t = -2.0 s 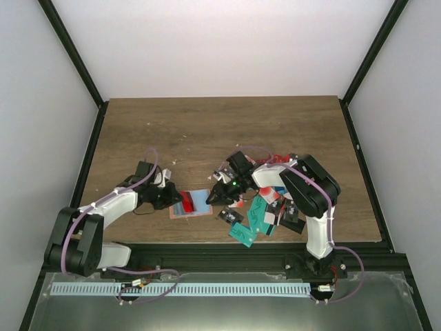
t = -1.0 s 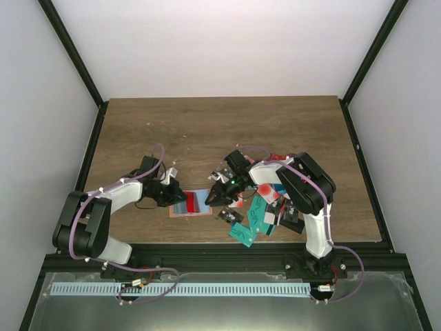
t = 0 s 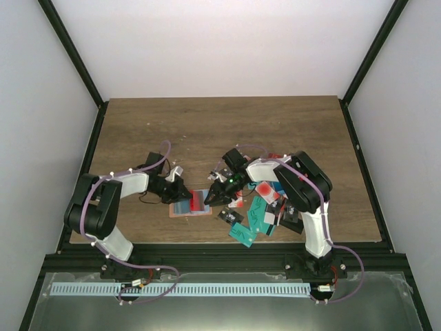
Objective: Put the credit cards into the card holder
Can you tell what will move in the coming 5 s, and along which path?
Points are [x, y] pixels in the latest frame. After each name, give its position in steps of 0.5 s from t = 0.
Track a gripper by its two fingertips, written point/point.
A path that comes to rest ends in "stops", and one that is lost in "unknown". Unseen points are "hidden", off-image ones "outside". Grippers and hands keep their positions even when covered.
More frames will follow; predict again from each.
red card with dark stripe: [196, 201] [199, 200] [198, 200] [198, 199] [198, 198] [198, 198] [198, 198] [195, 199] [186, 201] [182, 201] [182, 201]
robot's left gripper: [192, 197]/[192, 197] [195, 196]/[196, 196] [190, 196]/[195, 194] [188, 192]/[192, 191] [192, 197]/[192, 197] [192, 199]/[192, 199] [192, 199]/[192, 199] [191, 198]/[191, 198] [179, 185]/[180, 185] [174, 187]/[175, 187] [205, 200]/[207, 200]
robot's right gripper: [205, 204]/[210, 205] [205, 204]/[209, 205] [205, 201]/[210, 203] [205, 198]/[210, 199] [205, 194]/[210, 196] [203, 194]/[208, 195] [200, 195]/[205, 196] [193, 194]/[198, 195] [183, 198]/[188, 199] [175, 198]/[180, 198] [221, 207]/[229, 207]

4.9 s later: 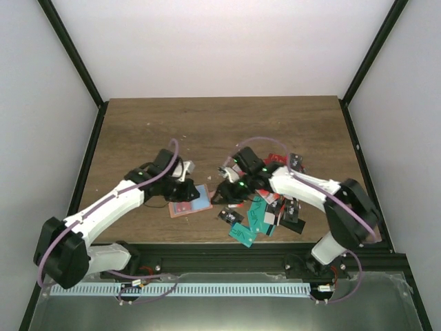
teal VIP card: [243, 234] [243, 234] [243, 235] [244, 235] [241, 232] [241, 219] [236, 196] [227, 184] [222, 178] [227, 177] [234, 177]
teal VIP card: [255, 221] [255, 221] [255, 221] [255, 221] [253, 217] [250, 211] stops
robot's left gripper: [198, 196]/[199, 196] [231, 219]/[233, 219] [236, 225]/[237, 225] [237, 227]/[238, 227] [236, 226]/[237, 226] [228, 194]/[231, 194] [208, 179]/[214, 177] [208, 170]/[212, 168] [212, 168]/[212, 168] [211, 162]/[211, 162] [225, 166]/[226, 165]
robot's right gripper: [211, 202]/[218, 202] [244, 231]/[252, 234] [247, 238]/[255, 243] [245, 242]/[252, 246] [247, 240]/[247, 240] [246, 230]/[246, 231] [239, 198]/[239, 198] [229, 189]/[230, 189] [230, 188]/[230, 188] [237, 189]/[237, 189] [241, 192]/[242, 192]

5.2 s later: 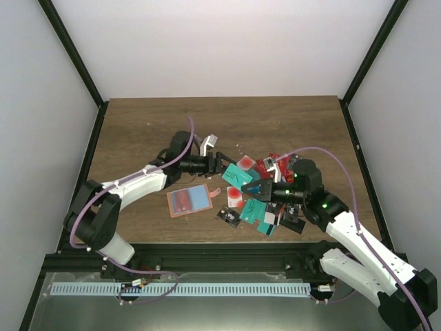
teal VIP card: [237, 177] [234, 143] [222, 124] [217, 122] [216, 123] [214, 126] [213, 129] [199, 161] [187, 191] [186, 199] [185, 200]
robot's left gripper: [227, 168]/[236, 164] [204, 149]/[211, 144] [209, 138]/[210, 134] [209, 131]/[210, 128] [209, 130]/[209, 127] [207, 129]/[207, 126] [210, 127]/[210, 127] [187, 156]/[187, 156] [185, 191]/[185, 191] [185, 197]/[185, 197] [184, 198]/[184, 198]
robot's right gripper: [243, 188]/[243, 188] [238, 154]/[238, 154] [220, 136]/[220, 136] [219, 134]/[219, 135] [219, 134]/[219, 134] [216, 138]/[216, 138] [215, 139]/[215, 140] [216, 157]/[222, 161] [210, 187]/[217, 189] [204, 188]/[211, 190] [205, 192]/[211, 193]

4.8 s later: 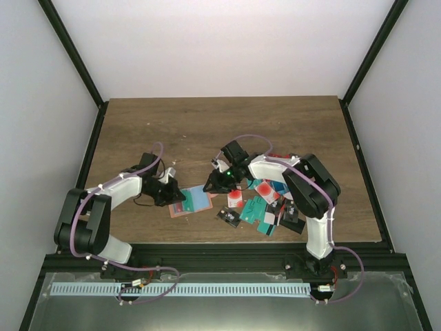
teal VIP card: [185, 201] [185, 199] [186, 199] [187, 198] [188, 198] [188, 199] [189, 199] [192, 199] stops
robot's left gripper: [185, 199]/[185, 199] [184, 197]/[184, 196] [185, 197]/[185, 197] [186, 195]/[186, 195] [187, 197]/[187, 197] [186, 196]/[186, 196] [187, 197]/[187, 197] [189, 197]/[189, 197] stops

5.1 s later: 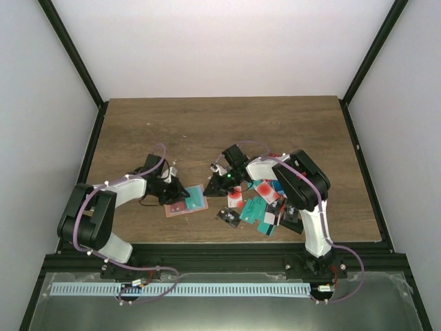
teal VIP card: [194, 198] [196, 197] [196, 198] [195, 199] [195, 199] [195, 199] [195, 198] [195, 198] [193, 198] [185, 200] [177, 201]
robot's left gripper: [186, 197]/[189, 195] [190, 196]/[190, 196] [185, 197]/[189, 195] [187, 196]/[187, 196] [188, 199]/[189, 199] [188, 199]/[188, 199] [188, 199]/[188, 199] [188, 199]/[188, 199] [188, 199]/[188, 199] [182, 191]/[182, 191] [164, 185]/[164, 184]
robot's right gripper: [204, 195]/[206, 196] [204, 195]/[206, 196] [204, 195]/[206, 196] [204, 196]/[207, 197] [203, 196]/[207, 197] [202, 194]/[207, 196] [199, 195]/[204, 196] [198, 197]/[203, 198] [196, 197]/[201, 199] [186, 194]/[190, 195] [167, 204]/[172, 205]

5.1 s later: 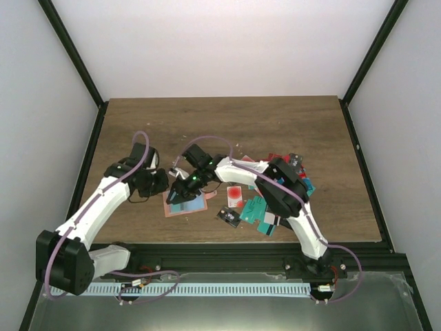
white card with red circle: [267, 192] [267, 192] [267, 192] [267, 192] [261, 201] [252, 213] [248, 218] [248, 218] [250, 222] [252, 228] [254, 234]
teal VIP card: [250, 211] [250, 211] [250, 211] [250, 211] [245, 215] [237, 222] [234, 225] [234, 225] [234, 225] [233, 233] [231, 241]
teal card: [258, 207] [258, 207] [258, 207] [258, 207] [254, 212] [246, 220] [243, 223] [243, 223] [244, 225] [242, 233] [240, 241]
robot's left gripper: [165, 186]/[167, 186] [197, 190]/[199, 190] [238, 190]/[244, 189] [253, 196]/[261, 194] [251, 200]/[258, 199] [243, 206]/[250, 205] [240, 205]/[247, 204] [240, 204]/[247, 204] [246, 212]/[253, 214] [246, 223]/[253, 225] [243, 231]/[250, 233]
robot's right gripper: [168, 202]/[173, 202] [225, 193]/[234, 194] [269, 180]/[279, 185] [269, 182]/[278, 187] [257, 194]/[266, 199] [249, 212]/[256, 218] [249, 209]/[255, 215] [263, 218]/[273, 225] [254, 225]/[266, 232] [251, 229]/[262, 237] [255, 237]/[266, 245]

